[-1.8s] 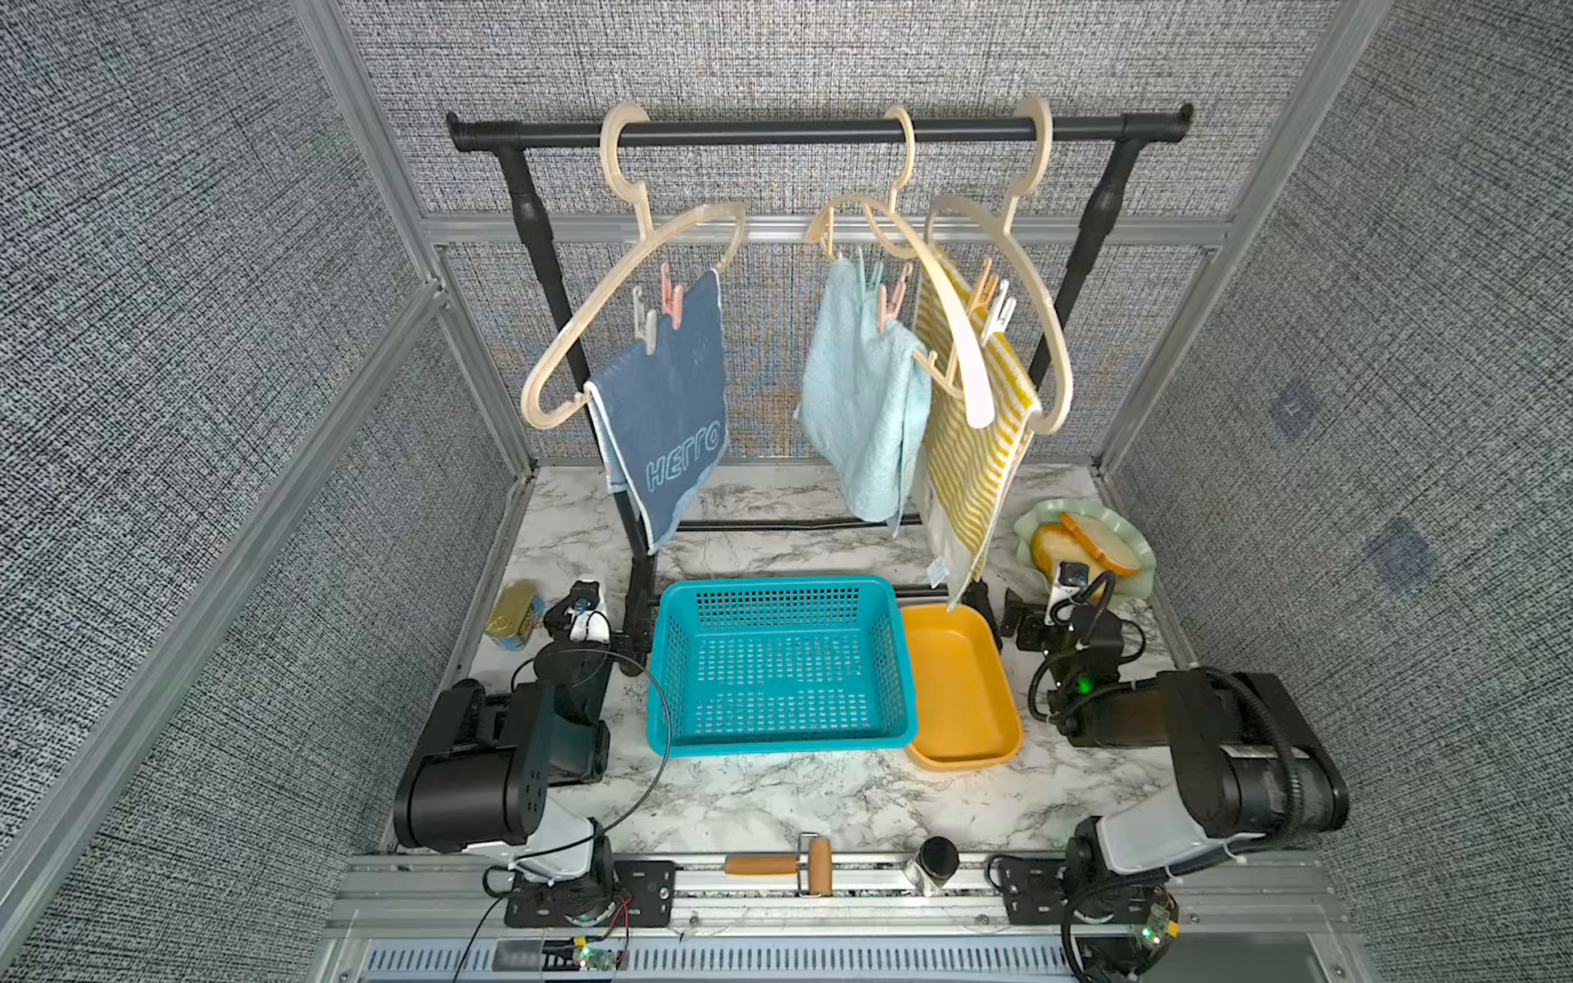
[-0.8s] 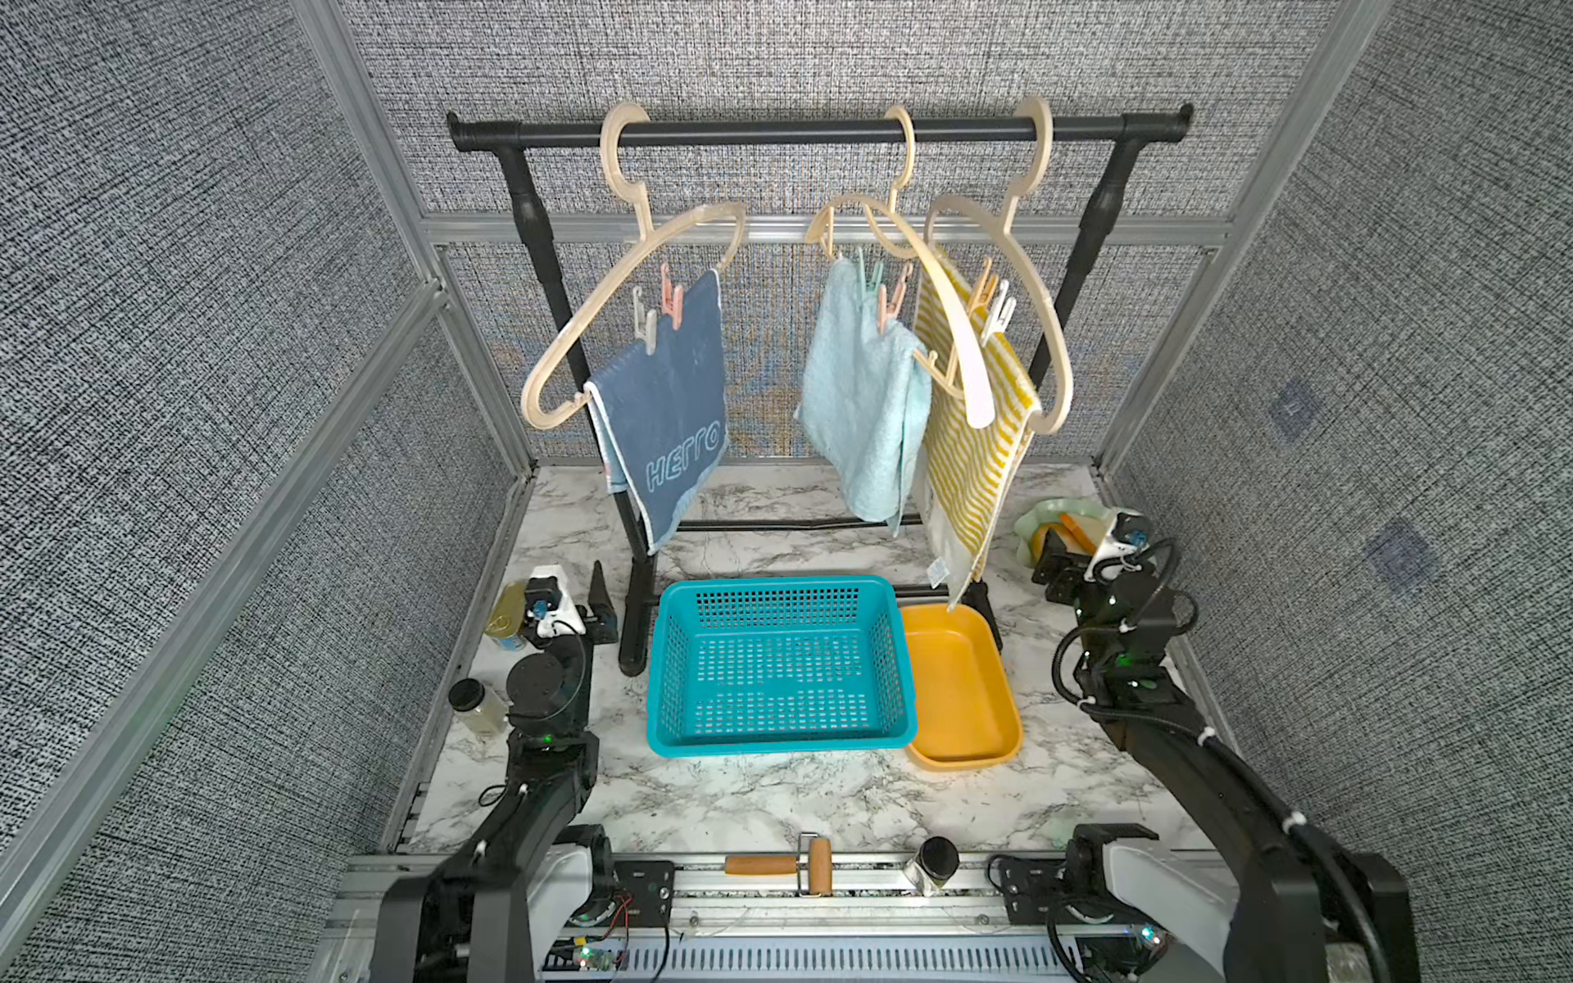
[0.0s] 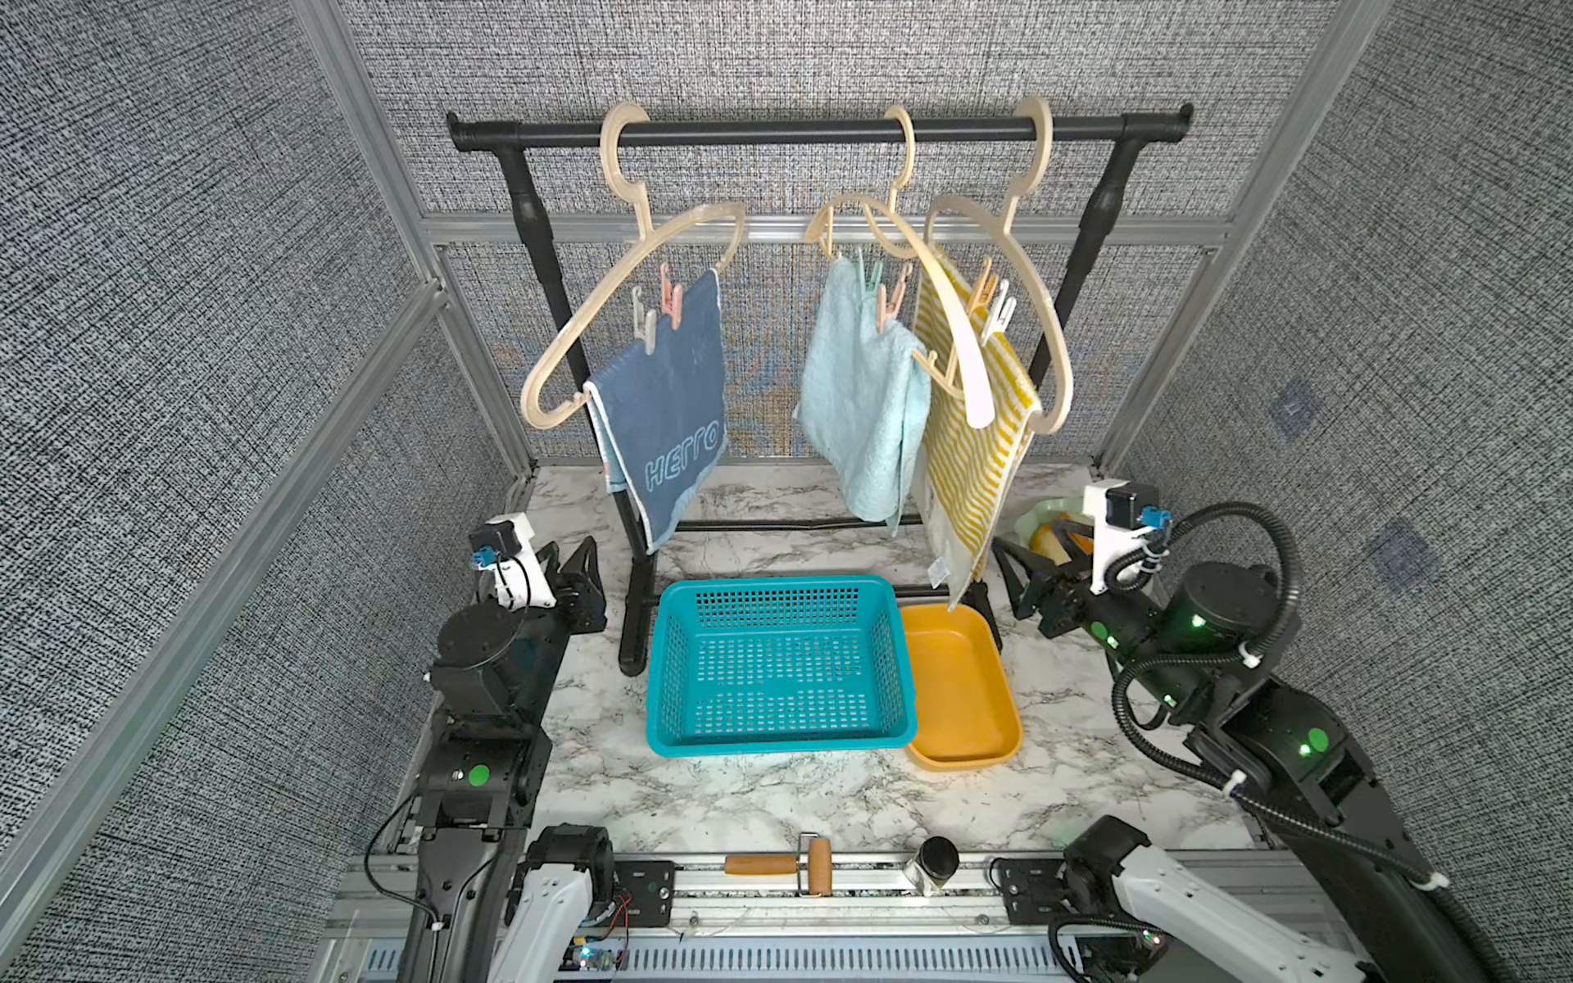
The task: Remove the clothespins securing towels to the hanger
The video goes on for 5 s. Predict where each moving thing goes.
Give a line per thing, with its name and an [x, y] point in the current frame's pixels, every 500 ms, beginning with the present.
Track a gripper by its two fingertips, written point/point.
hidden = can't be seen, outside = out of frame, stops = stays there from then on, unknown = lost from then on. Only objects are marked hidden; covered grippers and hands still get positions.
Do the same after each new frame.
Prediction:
cream plastic hanger: [900, 278] [900, 278] [900, 278] [900, 278] [900, 278] [900, 278] [900, 275] [914, 273] [915, 274] [916, 275] [891, 349]
light blue towel: [865, 396] [865, 396] [865, 396] [865, 396] [865, 396] [865, 396] [860, 398] [877, 403] [876, 413] [875, 424] [863, 490]
mint green clothespin: [870, 278] [870, 278] [870, 278] [870, 278] [870, 278] [868, 278] [865, 280] [880, 283] [875, 291] [870, 299] [844, 376]
pink clothespin: [890, 305] [890, 305] [890, 305] [890, 305] [890, 305] [890, 305] [890, 307] [902, 312] [903, 319] [904, 326] [882, 397]
robot's left gripper: [559, 545]/[593, 541] [574, 510]/[610, 515] [608, 480]/[643, 491] [664, 424]/[697, 439] [715, 426]/[746, 443] stops
robot's right gripper: [993, 539]/[1048, 523] [944, 525]/[995, 492] [980, 416]/[1041, 386] [966, 344]/[1025, 327] [936, 358]/[982, 344] [945, 349]/[978, 339] [952, 343]/[970, 337] [972, 334]/[990, 329] [988, 304]/[1008, 298] [1009, 322]/[1028, 314] [1003, 408]/[1019, 398]

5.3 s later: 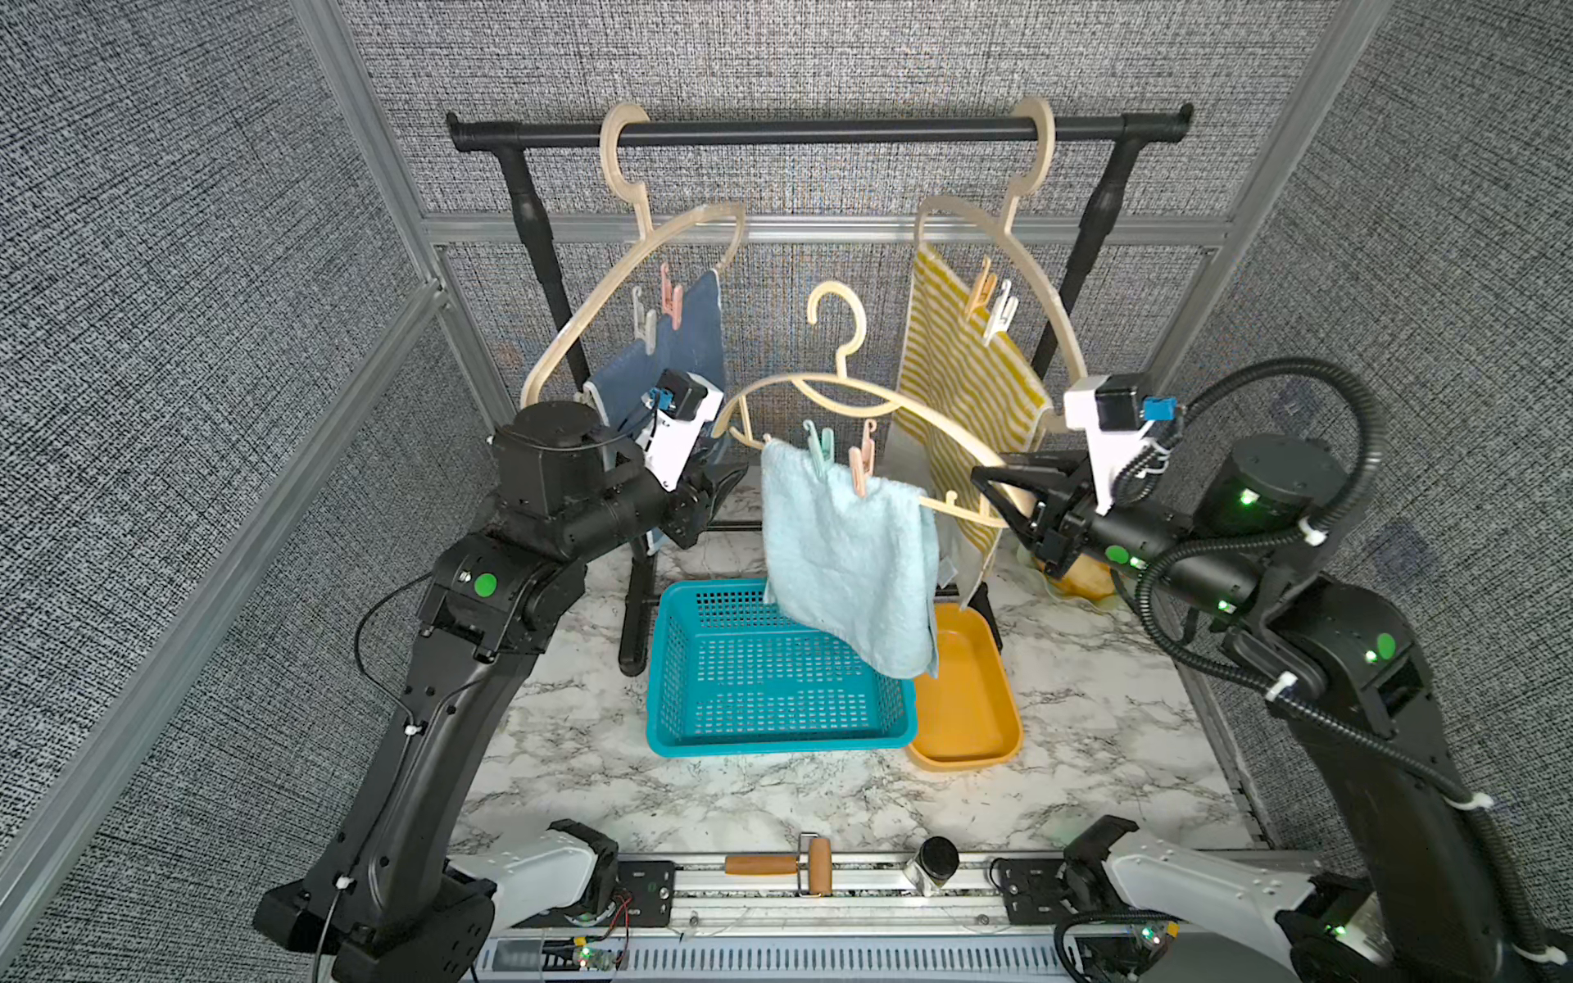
cream plastic hanger: [865, 423] [826, 494] [789, 508] [784, 512] [786, 514] [772, 527] [742, 560] [756, 566] [771, 572] stops
light blue towel: [850, 553] [809, 627] [764, 633] [756, 633] [757, 632] [763, 627] [772, 622] [780, 638] [789, 654] stops
mint green clothespin: [821, 450] [764, 536] hidden hidden [728, 560] [732, 560] [745, 560] [759, 578] [773, 596] [782, 607] [783, 607]
pink clothespin: [860, 464] [806, 541] [773, 557] [769, 560] [772, 560] [768, 553] [759, 541] [782, 560] [805, 578] [820, 590] [823, 591]
robot's left gripper: [719, 445]/[746, 466] [727, 467]/[752, 492] [737, 507]/[759, 530] [723, 470]/[745, 487] [736, 461]/[751, 469] [751, 460]/[755, 461] [745, 485]/[749, 487] [770, 503]/[772, 505] [805, 524]/[806, 527] [811, 540]/[812, 543] [814, 537]/[816, 540]
robot's right gripper: [974, 470]/[986, 459] [921, 522]/[927, 511] [887, 527]/[888, 517] [883, 535]/[883, 525] [885, 534]/[886, 524] [880, 533]/[882, 524] [890, 550]/[898, 522] [859, 589]/[871, 560] [832, 589]/[841, 559] [818, 605]/[825, 576] [808, 619]/[814, 588]

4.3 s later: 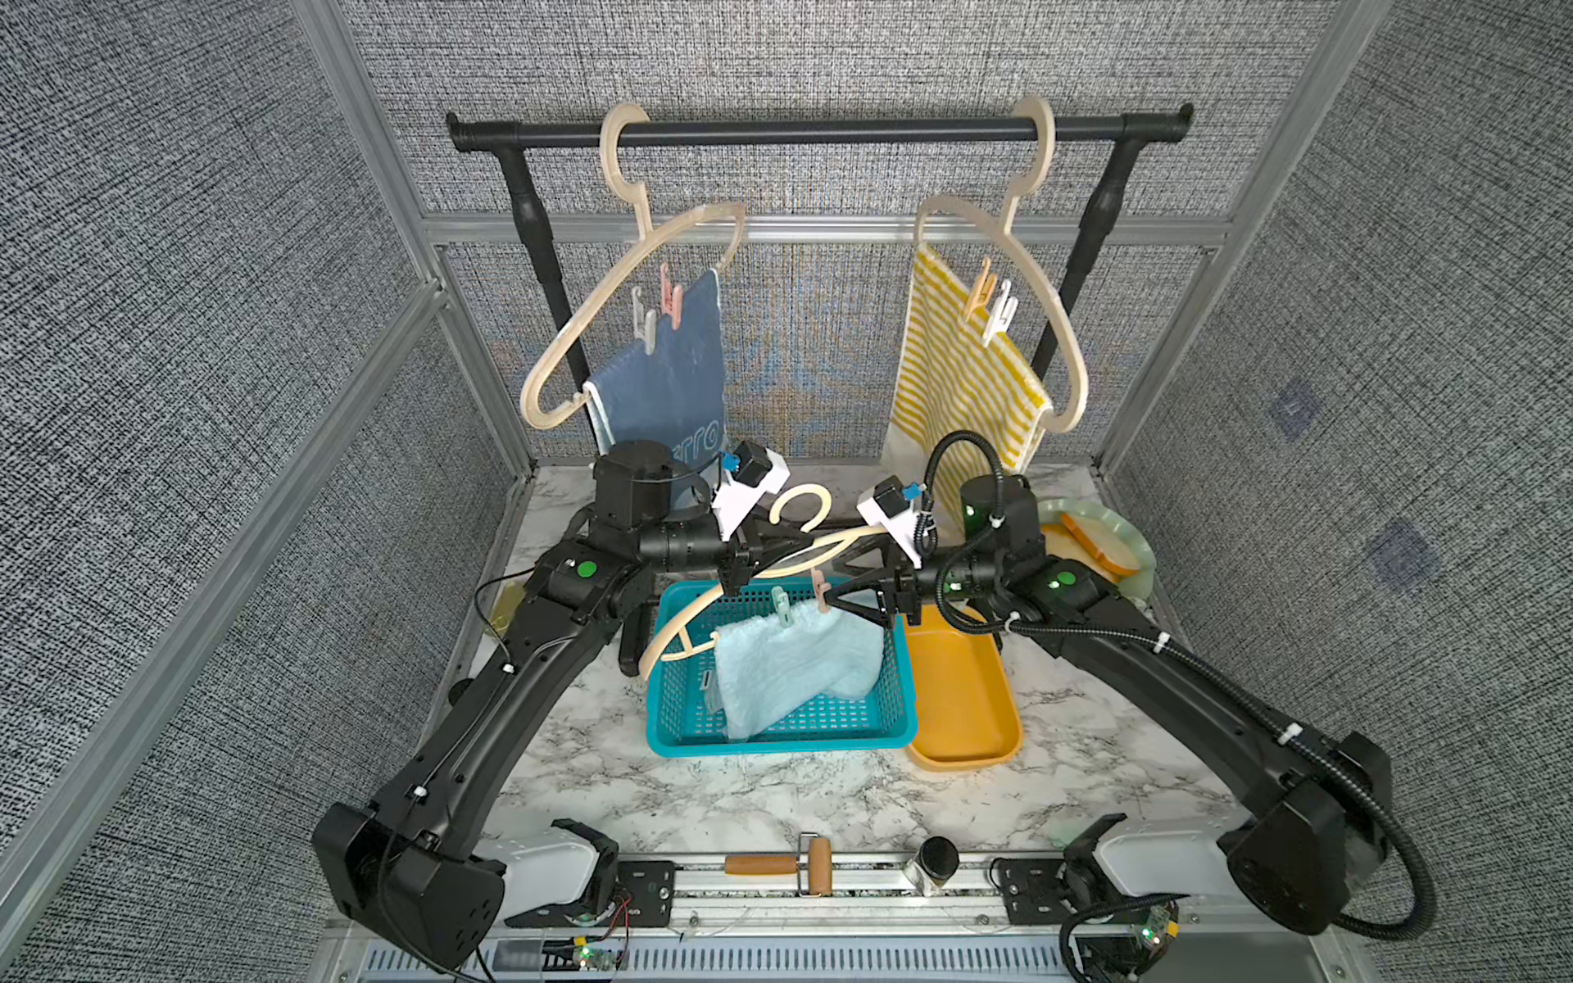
robot's right gripper: [824, 597]/[832, 568] [810, 618]/[816, 588] [808, 619]/[812, 587] [827, 606]/[843, 574] [809, 607]/[828, 573] [803, 617]/[814, 584] [809, 620]/[815, 593] stops

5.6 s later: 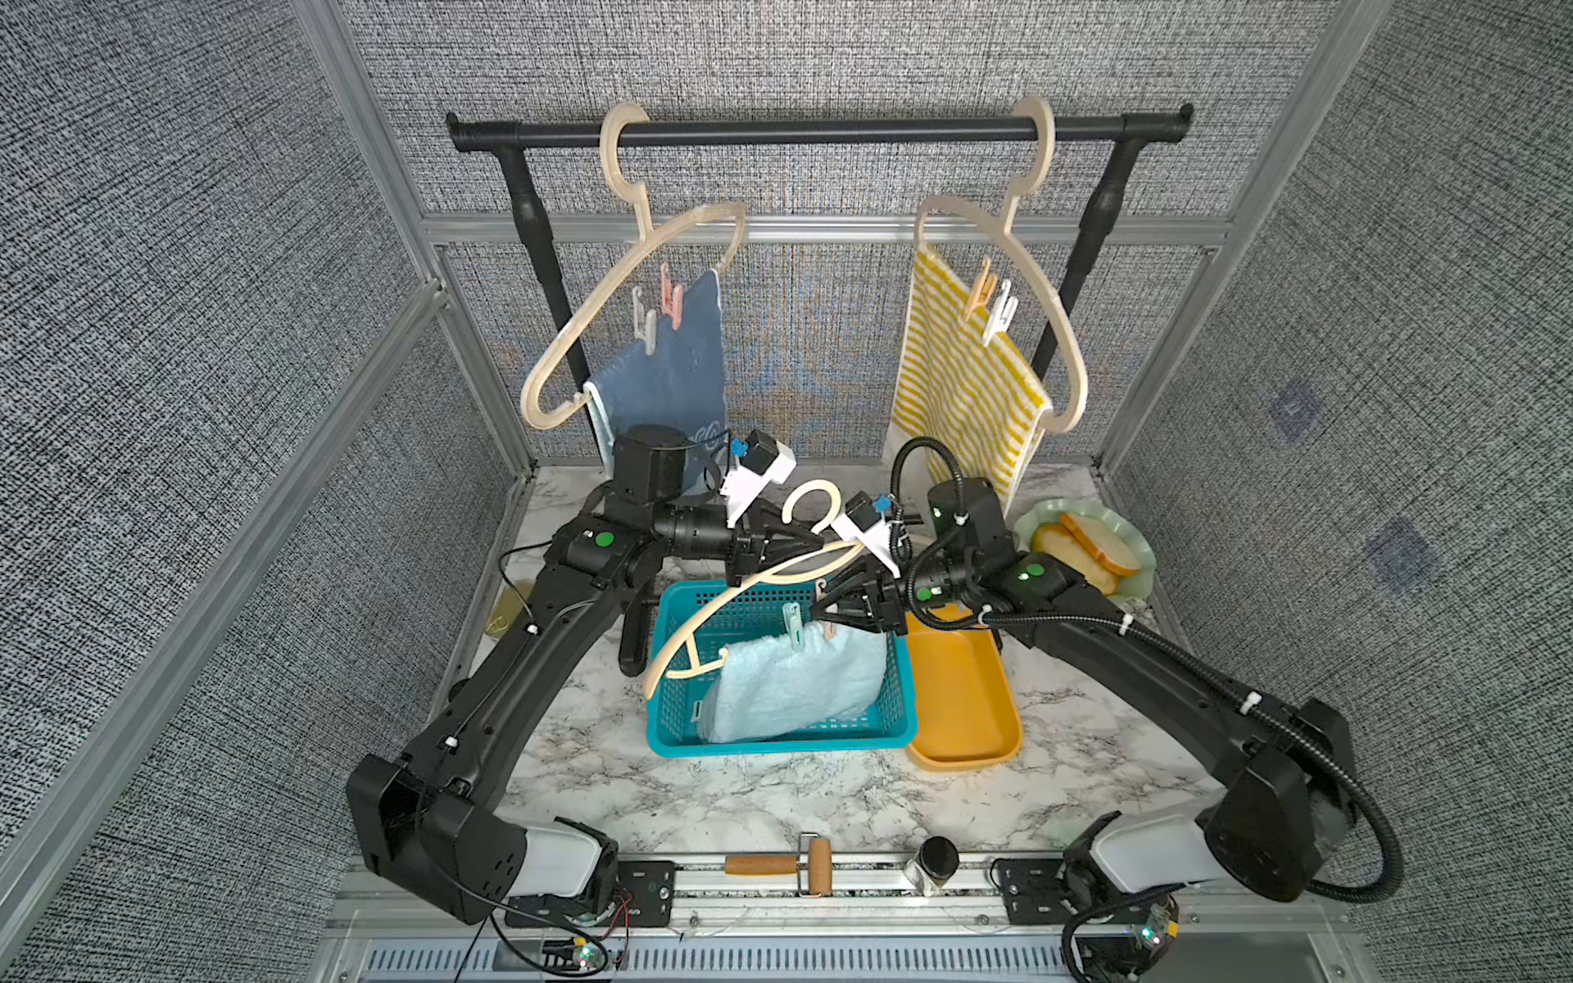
cream plastic hanger: [782, 585] [791, 570] [800, 584] [809, 597] [809, 592] [836, 575] [833, 585] stops
robot's left gripper: [822, 542]/[823, 545] [822, 535]/[823, 538] [816, 541]/[818, 544] [817, 559]/[818, 562] [816, 551]/[817, 554] [750, 532]/[773, 565] [760, 591]/[776, 612] [775, 587]/[791, 614] [782, 595]/[797, 624] [792, 604]/[803, 630] [793, 614]/[802, 641]
robot's right gripper: [809, 613]/[810, 602] [827, 611]/[837, 580] [864, 589]/[880, 551] [844, 575]/[859, 541] [841, 593]/[842, 590] [857, 576]/[859, 571] [855, 588]/[856, 583] [850, 593]/[851, 588] stops

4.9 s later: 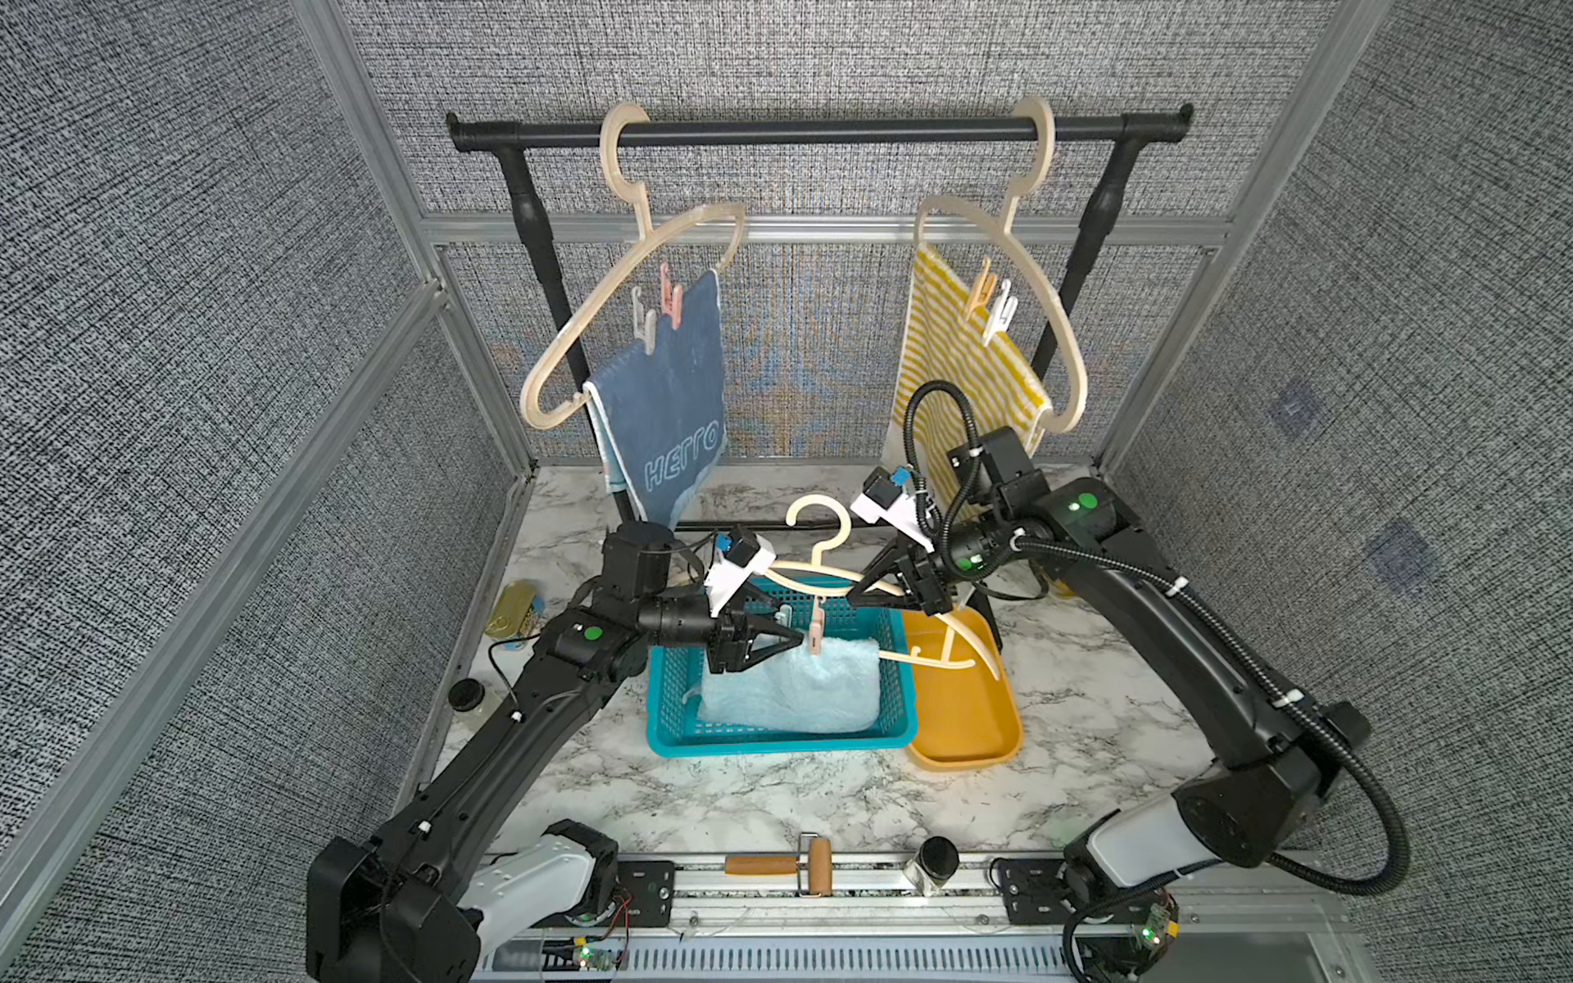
cream plastic hanger: [828, 595] [828, 597] [825, 602] [824, 605] [821, 600] [806, 585] [804, 585] [818, 573] [831, 568] [829, 540] [824, 534]
light blue towel: [789, 686] [789, 686] [789, 689] [789, 692] [785, 690] [769, 678] [762, 671] [774, 664] [782, 657] [791, 636] [782, 620]
mint green clothespin: [784, 619] [786, 622] [785, 628] [785, 632] [784, 628] [769, 614] [757, 612] [757, 590] [759, 580] [796, 650] [893, 711]
pink clothespin: [816, 629] [816, 629] [814, 635] [815, 639] [810, 634] [791, 617] [784, 624] [804, 602] [814, 598] [816, 568] [811, 558]
robot's left gripper: [792, 614]/[801, 639] [798, 613]/[807, 640] [797, 623]/[803, 646] [799, 631]/[801, 639] [797, 626]/[799, 632] [781, 591]/[785, 597] [772, 576]/[776, 581] [762, 574]/[764, 575] [757, 557]/[758, 558] [801, 632]/[802, 633] [899, 698]/[900, 700]
robot's right gripper: [848, 600]/[848, 595] [847, 601]/[847, 597] [845, 606]/[845, 601] [847, 607]/[846, 602] [845, 605]/[845, 601] [830, 592]/[830, 587] [829, 582]/[831, 577] [838, 572]/[841, 567] [845, 572]/[849, 568] [849, 541]/[854, 538] [843, 534]/[847, 531]

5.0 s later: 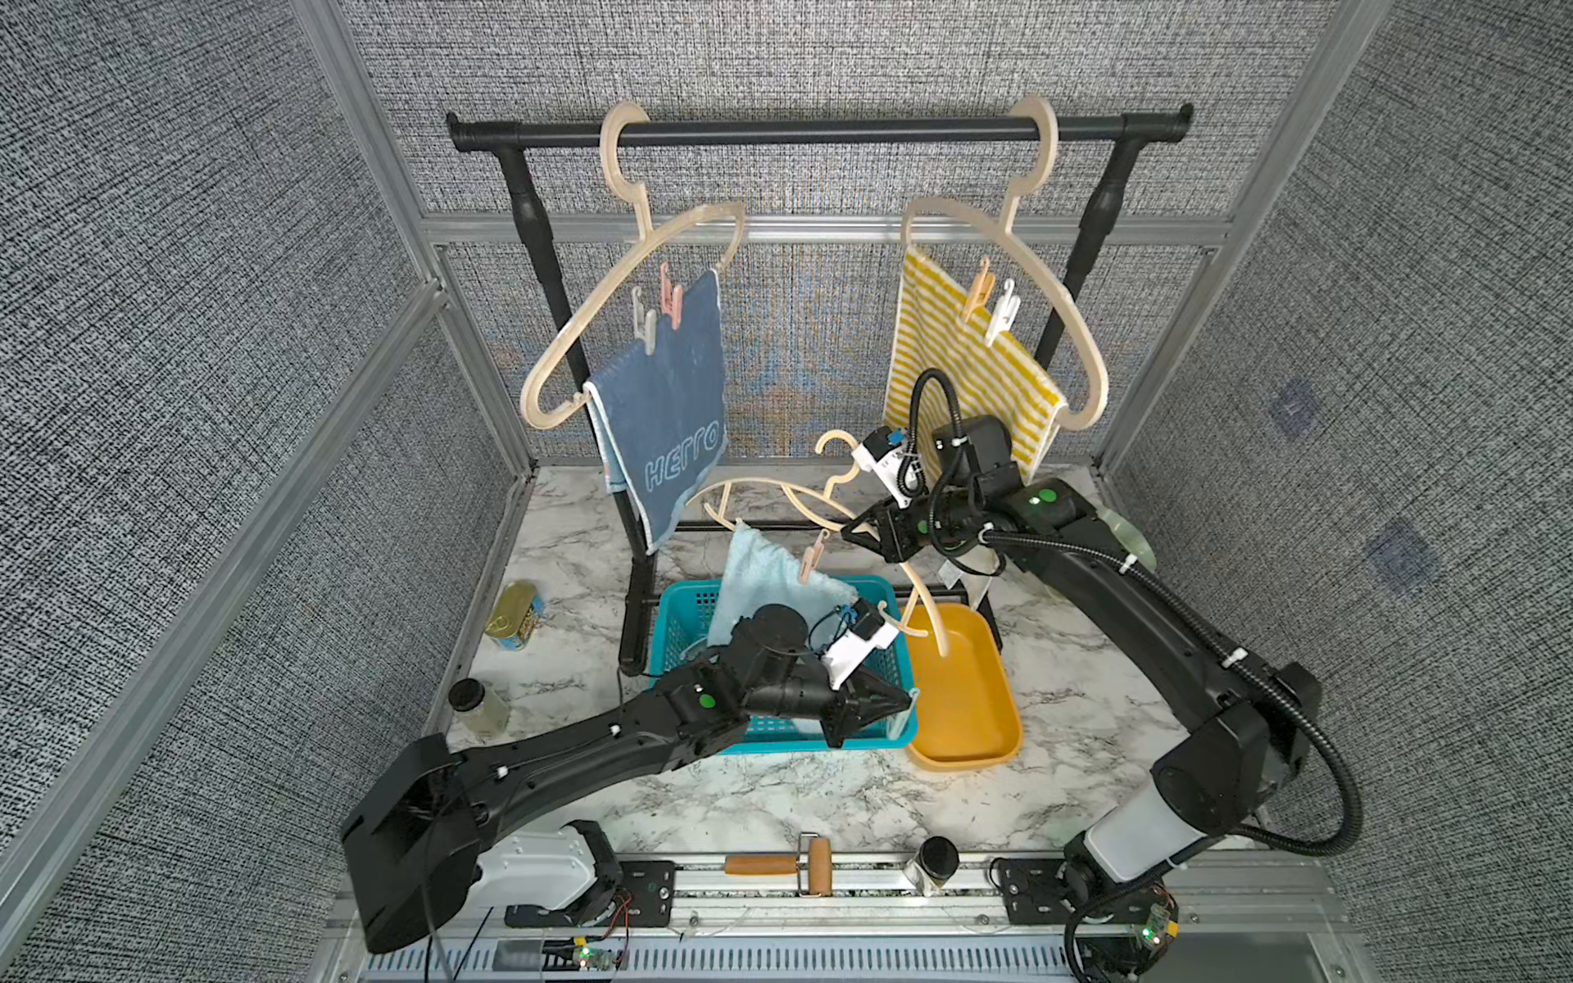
cream plastic hanger: [823, 533] [829, 524] [832, 515] [832, 519] [823, 551] [815, 588] [809, 609] stops
light blue towel: [782, 619] [785, 611] [786, 597] [786, 598] [783, 631] [788, 666] [789, 686] stops
mint green clothespin: [900, 715] [954, 713] stops
pink clothespin: [811, 558] [818, 547] [821, 533] [820, 538] [809, 580] [805, 620] [801, 639] [799, 642] [799, 644] stops
robot's left gripper: [907, 700]/[907, 702] [966, 700]/[967, 702] [977, 690]/[978, 692] [957, 675]/[973, 692] [881, 657]/[895, 679] [763, 611]/[777, 624] [788, 625]/[805, 652] [797, 631]/[813, 660] [808, 631]/[820, 659] [815, 639]/[820, 655] [816, 643]/[818, 648]
robot's right gripper: [843, 534]/[847, 531] [846, 530]/[851, 527] [849, 517]/[853, 515] [848, 519]/[852, 517] [840, 548]/[842, 544] [836, 597]/[837, 593] [832, 611]/[832, 606] stops

